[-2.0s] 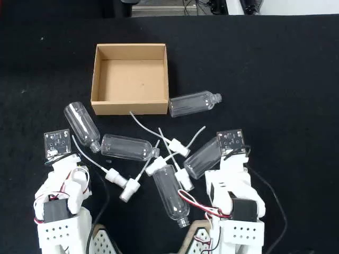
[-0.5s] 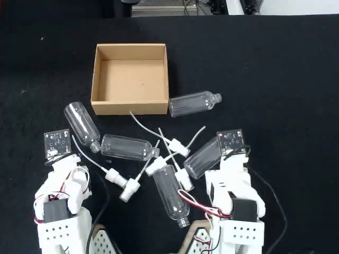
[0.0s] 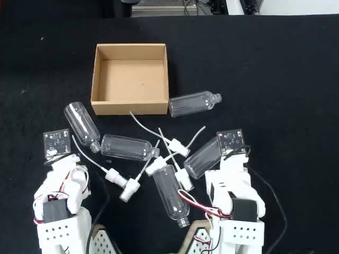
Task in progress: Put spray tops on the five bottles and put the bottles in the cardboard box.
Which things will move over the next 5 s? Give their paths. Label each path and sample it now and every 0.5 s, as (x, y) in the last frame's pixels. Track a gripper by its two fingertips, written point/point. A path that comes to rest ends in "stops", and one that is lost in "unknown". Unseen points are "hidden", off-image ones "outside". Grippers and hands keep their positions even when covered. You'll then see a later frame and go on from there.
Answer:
clear plastic bottle: (83, 126) (83, 126) (83, 126) (83, 126) (83, 126) (80, 126) (69, 123) (44, 133) (32, 146) (28, 146) (28, 146)
left gripper: (60, 153)/(65, 153) (22, 137)/(29, 137) (24, 124)/(42, 124) (39, 123)/(60, 121) (54, 122)/(78, 118) (66, 121)/(91, 116) (59, 120)/(83, 116) (34, 132)/(57, 129) (21, 144)/(48, 151) (0, 139)/(6, 144) (0, 146)/(8, 160)
right gripper: (227, 155)/(231, 155) (227, 155)/(231, 155) (225, 153)/(229, 153) (217, 147)/(222, 146) (210, 140)/(214, 139) (204, 135)/(208, 134) stops

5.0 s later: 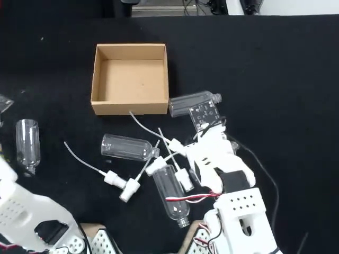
clear plastic bottle: (28, 146) (32, 147) (36, 149) (37, 150) (36, 150) (37, 150) (37, 145) (47, 149) (51, 161) (55, 174) (42, 170)
left gripper: (0, 146)/(8, 160) (13, 142)/(25, 159) (26, 138)/(42, 158) (30, 138)/(43, 162) (30, 137)/(41, 165) (36, 137)/(43, 164) (41, 134)/(45, 160) (39, 139)/(51, 166) (38, 153)/(56, 175) (45, 163)/(61, 179) (33, 162)/(50, 171)

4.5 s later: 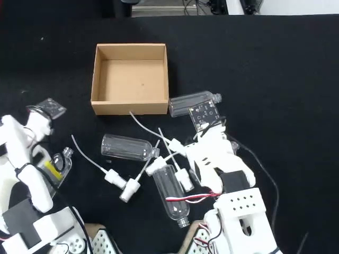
clear plastic bottle: (55, 174) (42, 170) (29, 167) hidden hidden (1, 122) (3, 124) (9, 128) (11, 129) (11, 129) (20, 126)
left gripper: (45, 163)/(61, 179) (33, 162)/(50, 171) (21, 160)/(39, 163) (9, 138)/(22, 134) (0, 111)/(4, 100) (0, 115)/(1, 102) (0, 116)/(6, 105) (1, 123)/(20, 113) (1, 125)/(23, 115) (1, 126)/(24, 116) (10, 125)/(34, 113)
right gripper: (204, 137)/(209, 135) (204, 137)/(209, 135) (204, 137)/(209, 135) (204, 137)/(209, 135) (200, 139)/(204, 137) (178, 147)/(182, 145) (148, 162)/(155, 154) (120, 178)/(129, 163) (113, 175)/(121, 163) (120, 157)/(126, 148) (206, 128)/(213, 126)

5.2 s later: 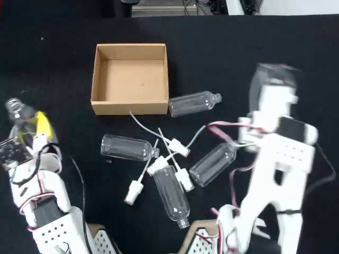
clear plastic bottle: (25, 123) (38, 123) (51, 123) (56, 123) (56, 123) (56, 123) (56, 123) (56, 123) (52, 124) (78, 119) (112, 110)
white spray top with tube: hidden hidden hidden hidden hidden (278, 160) hidden hidden hidden (225, 74) (208, 44)
left gripper: (16, 124)/(40, 112) (28, 124)/(53, 114) (41, 125)/(66, 116) (46, 125)/(71, 116) (46, 125)/(71, 116) (46, 125)/(71, 116) (46, 125)/(71, 116) (46, 125)/(71, 116) (42, 126)/(66, 117) (67, 121)/(92, 116) (102, 108)/(126, 108)
right gripper: (261, 113)/(270, 115) (274, 124)/(282, 127) (287, 134)/(294, 140) (291, 146)/(296, 145) (289, 157)/(289, 148) (283, 161)/(282, 153) (287, 147)/(291, 146) (285, 137)/(293, 141) (290, 124)/(298, 128) (233, 70)/(247, 69) (198, 29)/(218, 25)

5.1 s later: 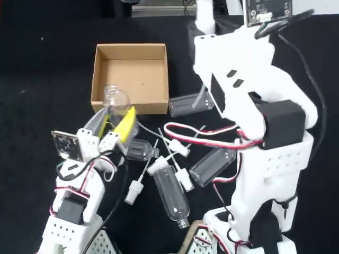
clear plastic bottle: (119, 108) (126, 102) (104, 97) (96, 96) (114, 110) (130, 114) (129, 108) (127, 105) stops
white spray top with tube: (204, 37) (186, 28) (171, 26) (171, 26) (171, 26) (153, 28) (133, 28) (119, 26) (114, 32) (109, 37) (115, 57)
left gripper: (109, 105)/(133, 106) (114, 98)/(140, 100) (92, 95)/(119, 93) (84, 94)/(111, 91) (106, 101)/(131, 107) (119, 104)/(147, 113) (116, 101)/(146, 107) (113, 97)/(144, 103) stops
right gripper: (193, 22)/(215, 17) (172, 5)/(198, 0) (155, 2)/(183, 0) (155, 2)/(182, 0) (155, 2)/(182, 0) (135, 8)/(161, 1) (113, 12)/(138, 1) (98, 13)/(123, 1) (94, 22)/(118, 9) (90, 31)/(114, 17) (105, 40)/(128, 23)

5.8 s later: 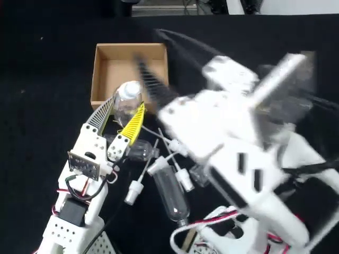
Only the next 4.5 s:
clear plastic bottle: (127, 106) (127, 106) (115, 108) (53, 111) (6, 103) (2, 101) (1, 108) hidden hidden hidden
white spray top with tube: (129, 95) (129, 95) (117, 94) (51, 90) (2, 88) hidden hidden hidden hidden hidden
left gripper: (113, 97)/(144, 103) (113, 97)/(144, 103) (102, 99)/(132, 103) (42, 107)/(67, 101) (0, 103)/(15, 87) (0, 101)/(10, 88) (0, 116)/(5, 103) (0, 124)/(0, 110) outside (0, 138)/(0, 120)
right gripper: (136, 55)/(157, 31) (218, 69)/(238, 68) (228, 104)/(235, 103) (227, 112)/(232, 112) stops

